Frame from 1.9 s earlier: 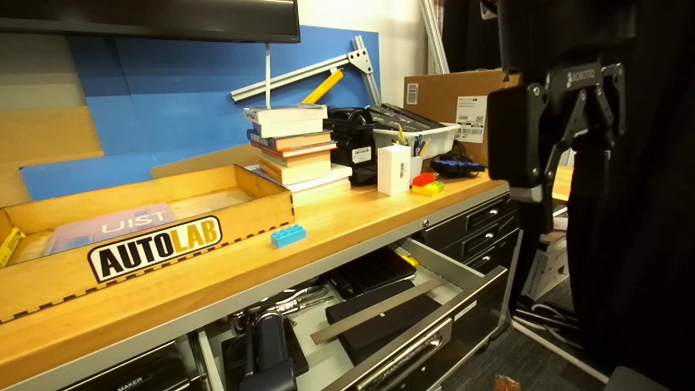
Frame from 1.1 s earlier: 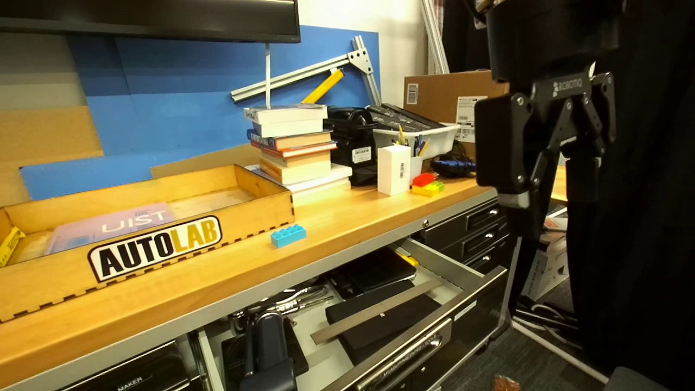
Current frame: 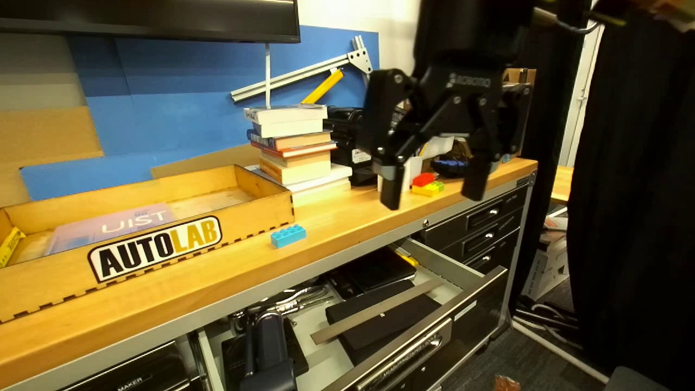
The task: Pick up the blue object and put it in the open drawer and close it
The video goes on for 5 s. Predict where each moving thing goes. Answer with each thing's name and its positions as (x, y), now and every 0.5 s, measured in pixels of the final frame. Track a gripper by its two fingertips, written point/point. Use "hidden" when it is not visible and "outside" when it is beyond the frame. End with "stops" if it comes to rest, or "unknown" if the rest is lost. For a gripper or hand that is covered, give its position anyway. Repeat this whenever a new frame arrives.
gripper: (466, 195)/(392, 204) (352, 213)/(276, 229) (303, 200)/(241, 223) (297, 188)/(243, 203) (305, 188)/(253, 202) (314, 199)/(269, 214) (299, 225)/(254, 237) (302, 221)/(261, 235) (301, 222)/(261, 237) (293, 226)/(251, 241) (293, 224)/(251, 239)

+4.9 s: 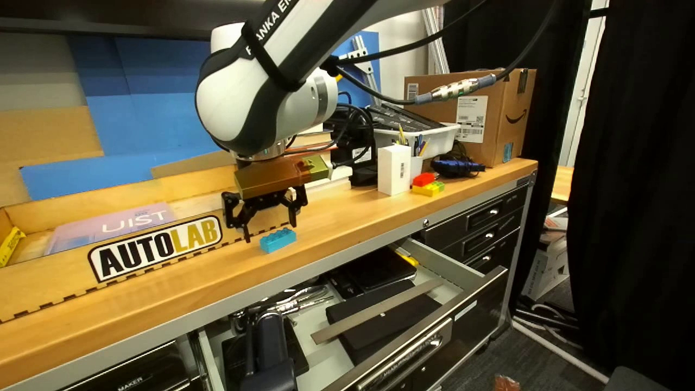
blue toy brick: (278, 240) (278, 240) (279, 240) (287, 237) (326, 239) (347, 262) (358, 291) (368, 321) stops
gripper: (292, 225)/(250, 239) (295, 225)/(254, 239) (292, 232)/(261, 243) (298, 230)/(267, 242) (337, 223)/(303, 235) (381, 258)/(347, 272) (385, 300)/(350, 315) (389, 299)/(343, 317) (423, 289)/(373, 311) (459, 326)/(404, 351) (464, 346)/(408, 372)

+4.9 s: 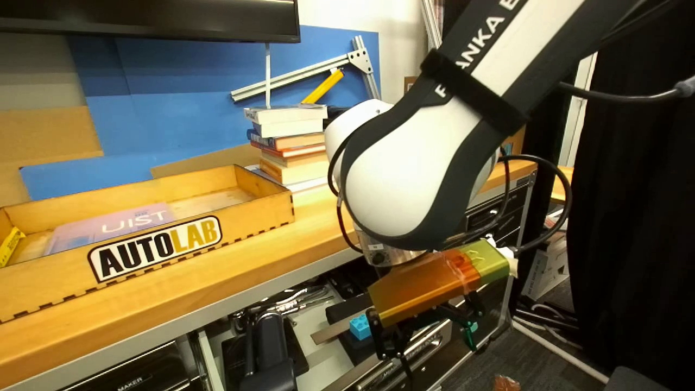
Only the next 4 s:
blue toy brick: (369, 323) (365, 319) (347, 302) hidden hidden hidden hidden hidden hidden
black tool drawer with metal handle: (354, 321) (350, 319) (331, 311) (320, 307) (309, 302) stops
gripper: (469, 346)/(413, 372) (441, 349)/(390, 378) (409, 329)/(364, 360) (375, 303)/(333, 329) (344, 295)/(304, 317) (337, 298)/(296, 313) (337, 290)/(295, 307) (344, 265)/(291, 285) (365, 216)/(308, 232)

